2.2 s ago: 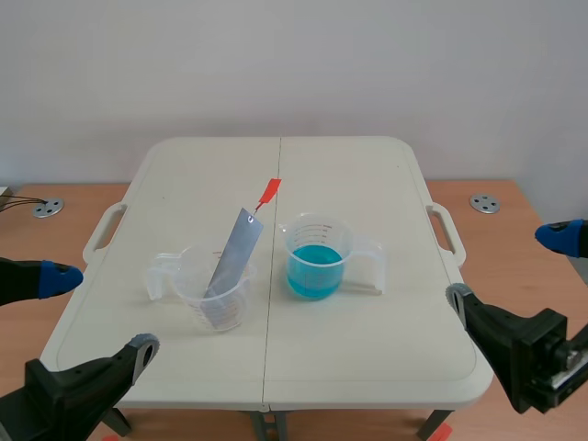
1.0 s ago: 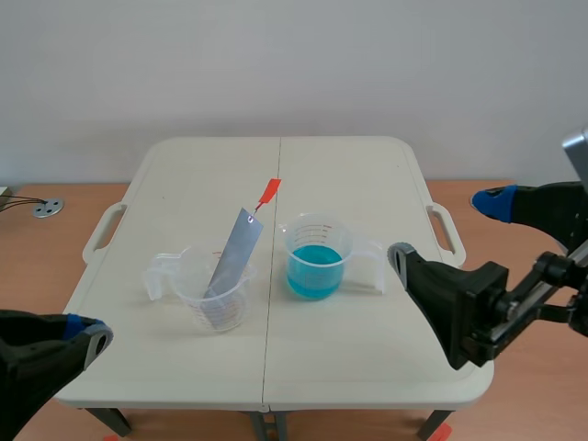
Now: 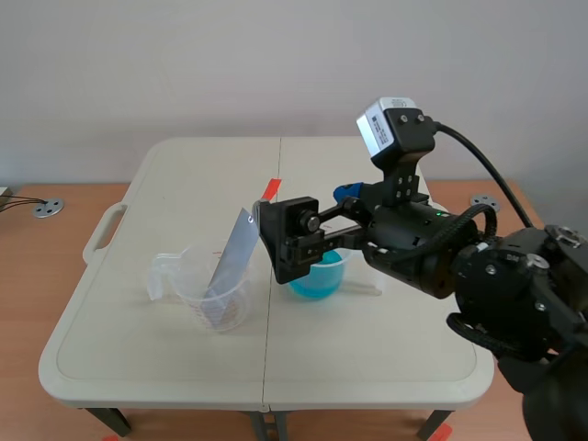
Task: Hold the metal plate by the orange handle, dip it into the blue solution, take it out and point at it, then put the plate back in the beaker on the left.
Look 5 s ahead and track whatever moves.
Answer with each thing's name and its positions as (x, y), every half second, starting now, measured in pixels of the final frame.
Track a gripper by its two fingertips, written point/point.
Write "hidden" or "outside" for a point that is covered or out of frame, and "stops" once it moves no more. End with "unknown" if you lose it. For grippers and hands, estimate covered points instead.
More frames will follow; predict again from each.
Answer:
metal plate with orange handle: (232, 260) (232, 260) (232, 260) (232, 261) (231, 261) (226, 259) (220, 252) (211, 243) (210, 235) (251, 196) (292, 156)
robot's right gripper: (269, 209)/(342, 198) (242, 204)/(309, 203) (215, 181)/(281, 184) (208, 179)/(270, 194) (220, 187)/(261, 198) (238, 186)/(247, 189) (230, 182)/(231, 182) (203, 176)/(203, 176) (180, 147)/(181, 146) (194, 79)/(195, 79) (269, 42)/(270, 42)

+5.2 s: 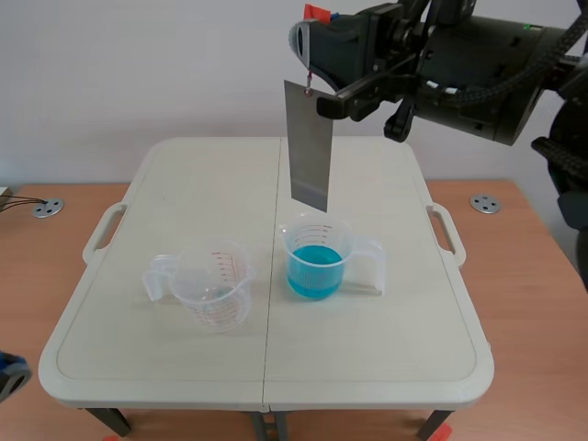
metal plate with orange handle: (309, 140) (333, 139) (343, 139) (343, 139) (343, 139) (343, 139) (343, 139) (343, 139) (329, 142) (325, 158) (319, 180)
robot's left gripper: (22, 371)/(22, 371) (86, 251)/(86, 251) (172, 224)/(172, 224) (260, 203)/(260, 203) (291, 201)/(291, 201) (294, 198)/(294, 198) (269, 204)/(269, 204) (130, 233)/(130, 233) (16, 374)/(16, 374) outside outside
robot's right gripper: (305, 36)/(306, 36) (345, 35)/(346, 35) (345, 35)/(346, 35) (345, 35)/(346, 35) (345, 35)/(346, 35) (345, 35)/(346, 35) (345, 36)/(346, 35) (345, 36)/(346, 35) (327, 41)/(328, 41) (323, 63)/(324, 62) (318, 101)/(319, 100)

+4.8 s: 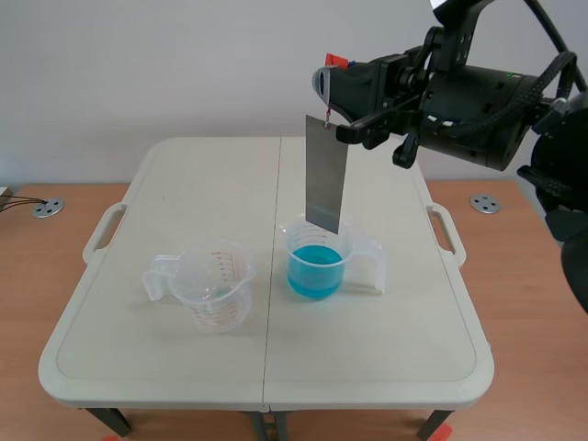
metal plate with orange handle: (325, 169) (314, 197) (316, 225) (321, 238) (321, 238) (321, 238) (321, 238) (321, 239) (322, 237) (328, 220) (332, 165)
robot's right gripper: (325, 80)/(326, 80) (320, 118)/(321, 118) (321, 156)/(322, 156) (323, 171)/(323, 171) (323, 171)/(323, 171) (323, 171)/(323, 171) (323, 172)/(323, 172) (323, 177)/(323, 177) (322, 178)/(323, 178) (330, 144)/(331, 144) (337, 73)/(337, 72)

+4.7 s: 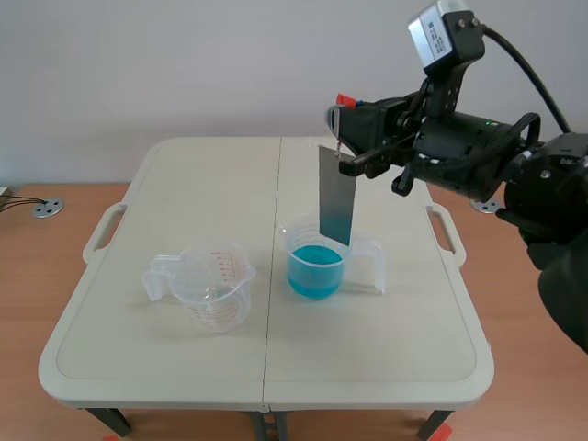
metal plate with orange handle: (337, 190) (329, 148) (323, 132) (325, 132) (326, 131) (326, 132) (326, 132) (325, 133) (286, 125) (233, 119) (184, 131)
robot's left gripper: outside outside (106, 252)/(106, 252) (214, 191)/(214, 191) (253, 204)/(253, 204) (262, 200)/(262, 200) (261, 200)/(261, 200) (157, 219)/(157, 219) (30, 338)/(30, 338) outside outside
robot's right gripper: (337, 113)/(338, 113) (332, 50)/(333, 49) (328, 24)/(329, 24) (328, 25)/(329, 25) (328, 25)/(329, 25) (328, 25)/(329, 25) (328, 25)/(329, 25) (328, 27)/(329, 27) (296, 6)/(297, 6) outside (135, 7)/(137, 6)

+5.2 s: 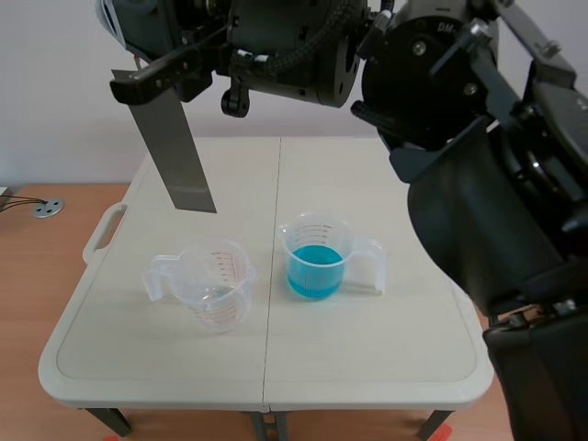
metal plate with orange handle: (169, 136) (175, 179) (175, 216) (165, 246) (180, 237) (195, 228) (206, 266) (210, 271) (216, 272) (226, 265) (233, 260)
empty clear plastic beaker: (210, 288) (210, 288) (205, 290) (191, 299) (199, 293) (208, 288) stops
robot's right gripper: (116, 10)/(118, 9) (136, 79)/(137, 78) (135, 122)/(136, 122) (152, 158)/(153, 158) (150, 147)/(151, 147) (171, 145)/(172, 145) (185, 188)/(186, 188) (187, 197)/(191, 196) (189, 192)/(227, 178) (239, 142)/(286, 132) (223, 125)/(289, 119)

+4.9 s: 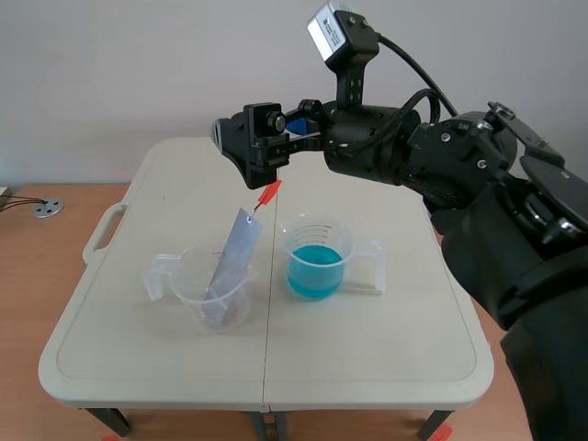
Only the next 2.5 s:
robot's left gripper: outside outside outside/(74, 331) (20, 200)/(99, 252) (92, 200)/(165, 252) (104, 201)/(177, 255)
robot's right gripper: (223, 128)/(288, 122) (265, 126)/(328, 117) (341, 190)/(407, 174) (380, 242)/(446, 218) (385, 249)/(451, 223) (384, 255)/(450, 228)

